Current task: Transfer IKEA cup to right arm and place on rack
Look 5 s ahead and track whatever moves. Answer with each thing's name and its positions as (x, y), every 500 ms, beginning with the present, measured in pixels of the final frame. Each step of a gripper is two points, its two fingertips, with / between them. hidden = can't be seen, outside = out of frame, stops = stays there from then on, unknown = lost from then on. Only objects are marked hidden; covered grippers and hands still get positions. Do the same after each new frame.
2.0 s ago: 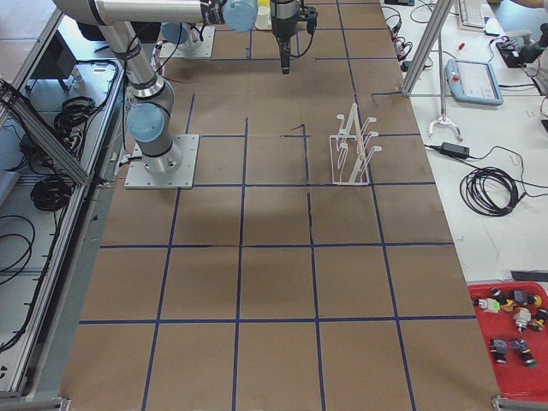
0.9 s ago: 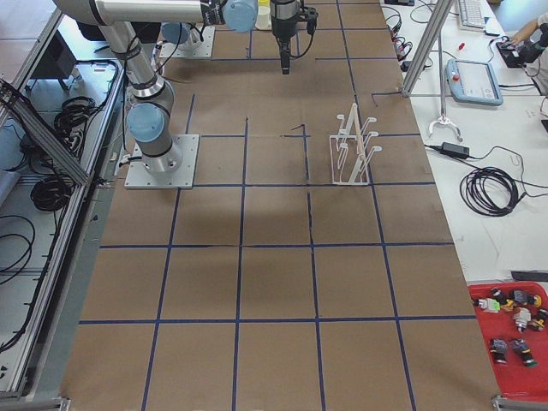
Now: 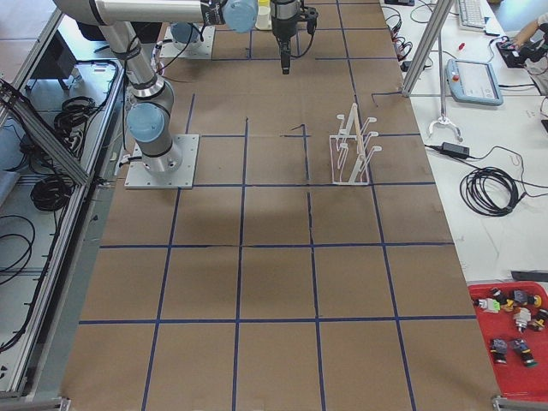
robot's left gripper: outside outside outside outside/(288, 8) (289, 8)/(289, 18) (289, 12)/(288, 22) (290, 12)/(290, 19) (293, 13)/(293, 13) outside outside outside
robot's right gripper: (286, 56)/(286, 73) (286, 56)/(286, 74) (286, 56)/(286, 73) (286, 56)/(286, 74) (294, 56)/(295, 74) (308, 54)/(308, 73) (314, 44)/(311, 66) (314, 31)/(312, 56) (307, 18)/(304, 46) (302, 15)/(298, 42) (302, 21)/(297, 46)

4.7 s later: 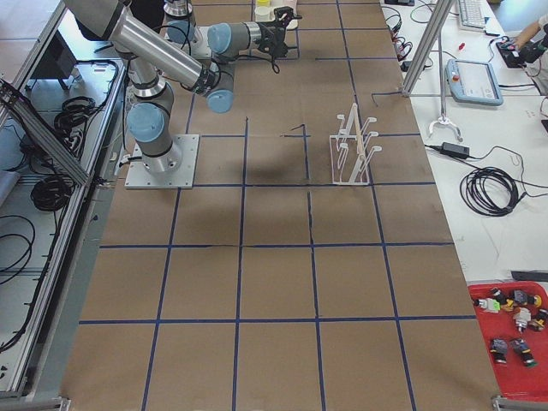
light blue cup: hidden hidden hidden (321, 10) (312, 17) (308, 23) (304, 29) stops
robot's left gripper: outside outside outside (317, 5)/(316, 5) (305, 15)/(305, 15) (295, 21)/(295, 21) stops
robot's right gripper: (302, 19)/(297, 45) (303, 21)/(297, 47) (304, 23)/(295, 46) (300, 19)/(291, 41) (297, 18)/(287, 38) (308, 20)/(296, 39) (311, 19)/(300, 39) (315, 20)/(303, 39) (314, 18)/(302, 37) (315, 18)/(304, 36) (315, 19)/(307, 33)

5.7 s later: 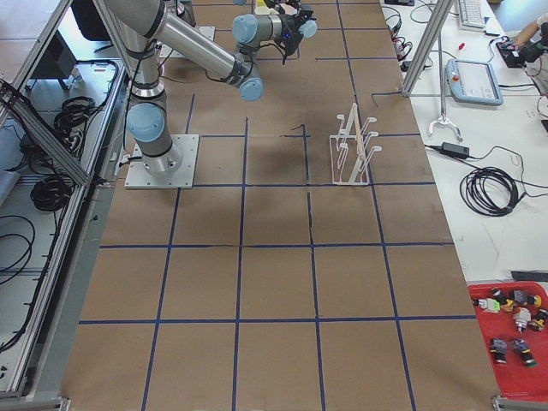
light blue cup: (307, 28) (321, 32) (335, 37) (354, 49) (365, 66) (371, 84) (376, 101) (376, 109) (374, 115) (371, 124) (369, 130)
robot's left gripper: (302, 14)/(286, 15) (306, 4)/(294, 4) outside outside/(311, 3) outside outside outside outside outside (262, 3)/(262, 13) (265, 11)/(265, 20)
robot's right gripper: (316, 19)/(308, 33) (323, 20)/(315, 34) (348, 28)/(342, 46) (363, 44)/(362, 62) (386, 63)/(388, 78) (392, 88)/(394, 102) (386, 99)/(387, 113) (384, 104)/(385, 118) (383, 106)/(384, 120) (382, 101)/(384, 121) (384, 85)/(386, 105)

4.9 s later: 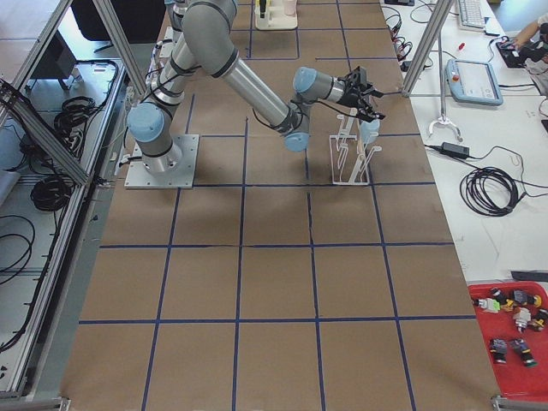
cream white cup: (263, 18) (263, 18) hidden hidden hidden hidden hidden hidden hidden (316, 17) (313, 19)
robot's left gripper: (264, 9)/(264, 19) (265, 12)/(265, 22) (265, 17)/(265, 19) (267, 12)/(267, 12) outside outside outside outside (309, 4)/(309, 4) (309, 15)/(308, 15) (303, 18)/(303, 18)
robot's right gripper: (384, 93)/(385, 113) (377, 57)/(380, 78) (350, 25)/(352, 50) (324, 8)/(324, 37) (315, 4)/(309, 31) (314, 5)/(308, 30) (315, 6)/(309, 31) (316, 7)/(309, 32) stops

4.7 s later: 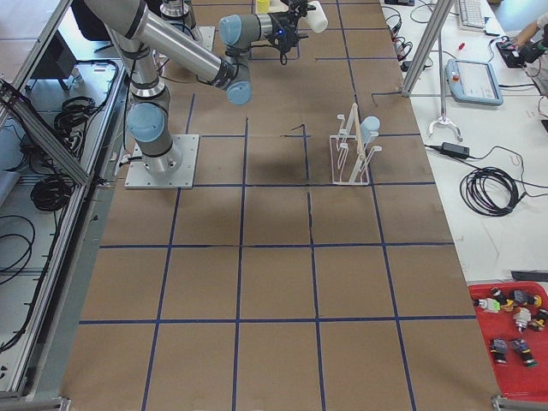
cream white cup: (316, 17) (311, 20) (309, 22) (309, 24) (309, 27) (309, 27) (309, 27) (310, 27) (310, 27) (325, 32) (356, 44)
robot's left gripper: (307, 16)/(307, 16) (302, 19)/(302, 19) (301, 19)/(301, 19) (300, 20)/(300, 20) (300, 20)/(300, 21) (300, 20)/(300, 20) (300, 20)/(300, 20) (300, 19)/(300, 19) (307, 15)/(293, 16) (312, 7)/(296, 9) outside/(309, 2)
robot's right gripper: (315, 10)/(308, 34) (312, 14)/(303, 37) (309, 21)/(296, 41) (314, 18)/(301, 37) (319, 18)/(305, 37) (319, 17)/(305, 36) (319, 17)/(306, 35) (319, 19)/(309, 33) (319, 19)/(309, 33) (331, 19)/(321, 33) (362, 27)/(355, 46)

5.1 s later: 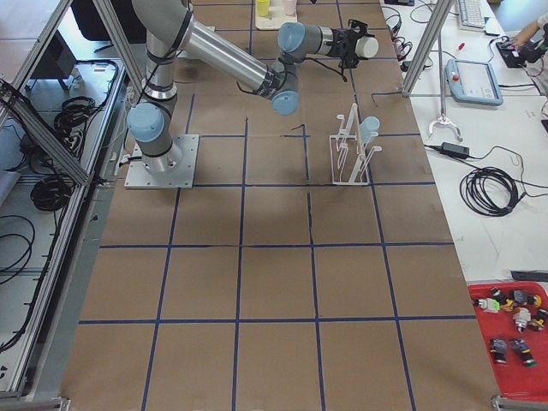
cream white cup: (366, 47) (382, 85) (386, 108) (389, 128) (386, 141) (380, 148) (375, 154) stops
robot's left gripper: outside/(316, 3) outside/(327, 5) outside/(314, 7) outside outside stops
robot's right gripper: (370, 34)/(365, 54) (387, 76)/(386, 96) (396, 103)/(399, 119) (396, 124)/(400, 138) (394, 131)/(397, 144) (388, 135)/(391, 148) (386, 129)/(390, 148) (390, 111)/(395, 129) (372, 87)/(379, 105) (350, 75)/(356, 93) (322, 62)/(325, 78)

